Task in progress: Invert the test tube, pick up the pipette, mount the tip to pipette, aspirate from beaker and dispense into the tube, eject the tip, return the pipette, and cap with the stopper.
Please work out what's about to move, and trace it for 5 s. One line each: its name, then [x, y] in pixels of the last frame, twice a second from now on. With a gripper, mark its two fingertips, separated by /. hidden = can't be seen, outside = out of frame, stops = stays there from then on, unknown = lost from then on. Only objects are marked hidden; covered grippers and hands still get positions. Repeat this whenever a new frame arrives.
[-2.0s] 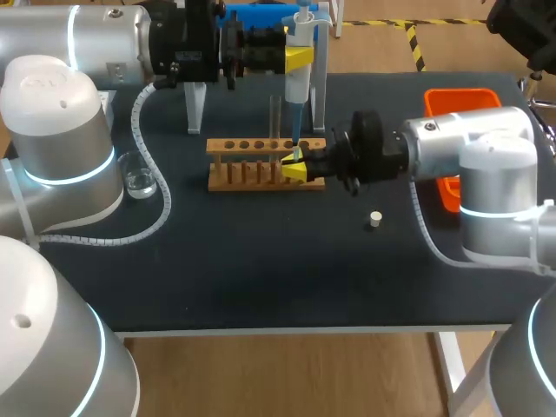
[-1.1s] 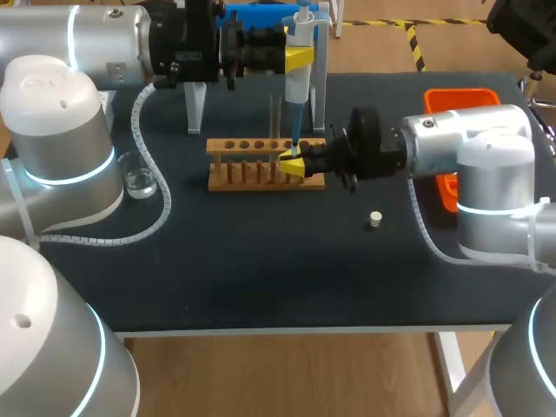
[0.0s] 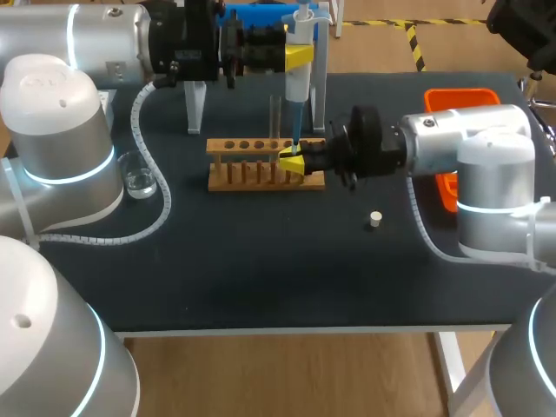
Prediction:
white and blue pipette: [299, 68] [299, 68] [300, 68] [300, 67] [300, 63] [299, 67] [299, 70] [299, 70] [299, 70] [276, 70] [213, 70]
translucent blue pipette tip: [295, 157] [296, 156] [298, 155] [299, 154] [299, 149] [297, 151] [296, 153] [296, 153] [296, 153] [275, 149] [218, 143]
robot's left gripper: [312, 37]/[314, 48] [313, 36]/[314, 47] [313, 37]/[314, 48] [313, 36]/[314, 47] [313, 32]/[314, 43] [312, 38]/[314, 49] [312, 38]/[313, 49] [312, 38]/[313, 49] [312, 38]/[313, 49] [297, 35]/[299, 46] [215, 35]/[218, 46]
robot's right gripper: [276, 162]/[275, 160] [277, 163]/[277, 160] [280, 163]/[280, 160] [281, 161]/[281, 159] [281, 154]/[280, 152] [287, 168]/[283, 151] [326, 196]/[318, 159] [355, 200]/[346, 161] stops

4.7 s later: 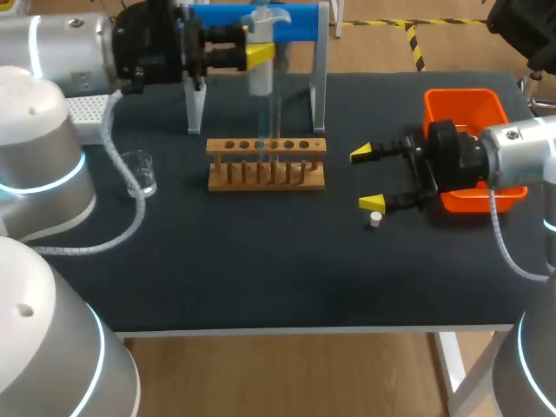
white and blue pipette: [261, 70] [181, 71] [124, 76] [112, 76] stops
translucent blue pipette tip: [261, 146] [190, 141] [142, 145] [131, 145] stops
robot's left gripper: [268, 34]/[270, 45] [183, 36]/[186, 47] [126, 42]/[128, 52] [113, 43]/[115, 53] stops
robot's right gripper: [356, 201]/[347, 162] [356, 201]/[347, 162] [356, 201]/[347, 162] [356, 201]/[347, 162] [356, 201]/[347, 162] [356, 201]/[347, 162] [348, 202]/[340, 162] [283, 208]/[280, 166] [238, 207]/[242, 167] [202, 207]/[210, 167] [188, 204]/[201, 167]

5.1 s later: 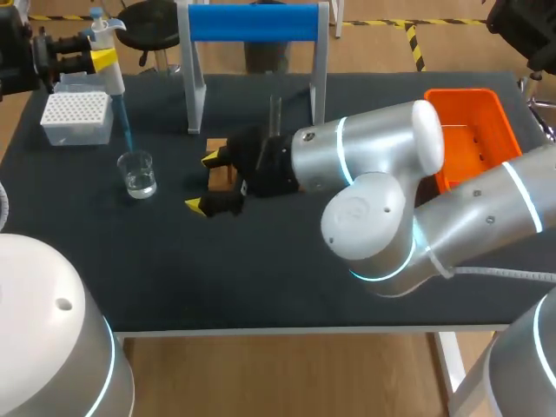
white and blue pipette: [112, 74] [112, 74] [112, 74] [112, 74] [112, 74] [112, 74] [112, 76] [113, 85] [115, 93] [117, 99] [117, 104]
translucent blue pipette tip: [129, 143] [129, 143] [129, 143] [129, 143] [129, 143] [129, 143] [130, 144] [132, 149] [134, 155] [136, 160] [136, 163]
robot's left gripper: [113, 41]/[115, 50] [113, 41]/[115, 50] [113, 41]/[115, 50] [113, 41]/[115, 50] [113, 41]/[115, 50] [113, 41]/[115, 50] [113, 41]/[115, 50] [113, 53]/[116, 62] [114, 61]/[117, 70] [117, 69]/[120, 77] [117, 75]/[120, 83]
robot's right gripper: [185, 204]/[200, 167] [180, 206]/[196, 171] [181, 211]/[198, 175] stops

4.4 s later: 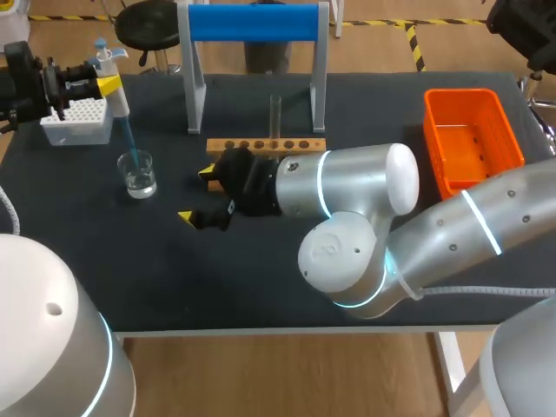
white and blue pipette: [116, 98] [117, 103] [118, 106] [118, 108] stops
robot's left gripper: [117, 68]/[120, 77] [117, 74]/[120, 82] [118, 77]/[121, 85] [119, 79]/[122, 87] stops
robot's right gripper: [179, 215]/[197, 179] [179, 215]/[197, 179] [179, 215]/[197, 179] [179, 215]/[197, 179] [179, 215]/[197, 179] [179, 215]/[197, 179] [179, 215]/[197, 179] [175, 207]/[193, 171] [168, 180]/[184, 139] [172, 140]/[183, 98] [171, 125]/[178, 85]

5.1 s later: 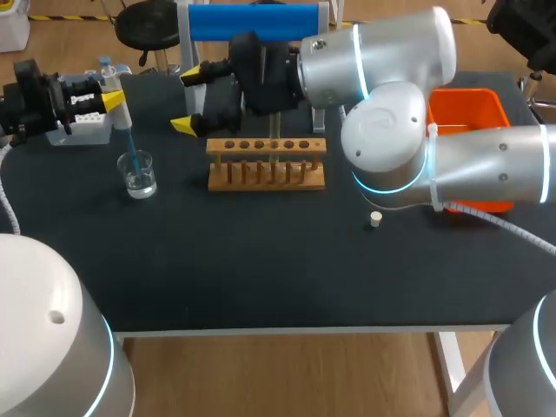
robot's right gripper: [171, 123]/[178, 84] [169, 119]/[177, 80] [154, 93]/[165, 57] [140, 71]/[147, 42] [131, 53]/[131, 48] [115, 46]/[115, 45] [100, 47]/[100, 47] [93, 52]/[93, 52] [90, 58]/[90, 57] [90, 61]/[90, 61] [92, 67]/[92, 67]

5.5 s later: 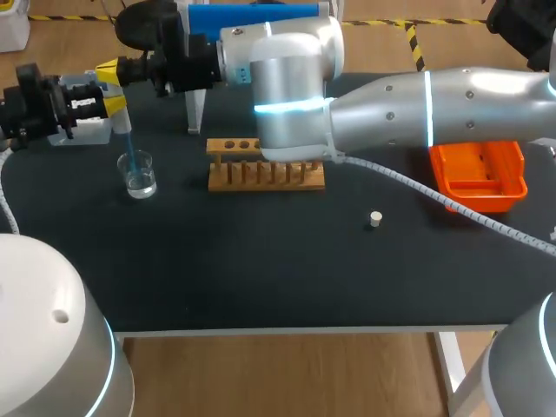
robot's right gripper: [95, 75]/[95, 75] [87, 59]/[87, 59] [109, 25]/[112, 8] [174, 31]/outside [251, 56]/[260, 17] [293, 86]/[298, 46] [293, 108]/[293, 72] [291, 117]/[288, 84] [283, 125]/[281, 94] [272, 137]/[272, 105] [266, 143]/[267, 110]

